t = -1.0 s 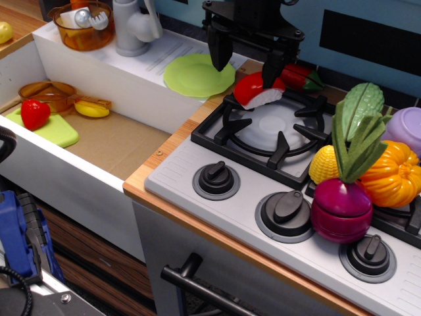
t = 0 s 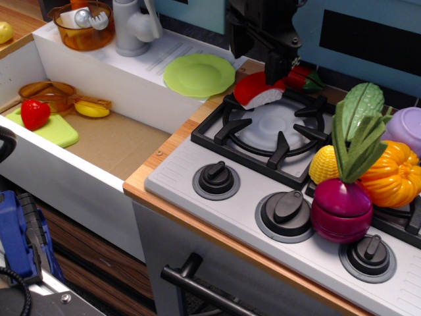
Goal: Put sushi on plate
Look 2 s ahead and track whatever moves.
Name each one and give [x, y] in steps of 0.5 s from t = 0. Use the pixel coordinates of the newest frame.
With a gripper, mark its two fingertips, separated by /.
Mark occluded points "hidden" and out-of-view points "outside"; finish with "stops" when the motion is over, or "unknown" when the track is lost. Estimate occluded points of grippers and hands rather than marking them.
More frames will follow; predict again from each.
red and white toy sushi: [259, 90] [259, 90] [259, 90] [241, 75] [212, 51]
black robot gripper: [238, 58]/[270, 84] [238, 69]/[268, 94] [238, 83]/[265, 105] [226, 72]/[247, 93] [198, 48]/[218, 68]

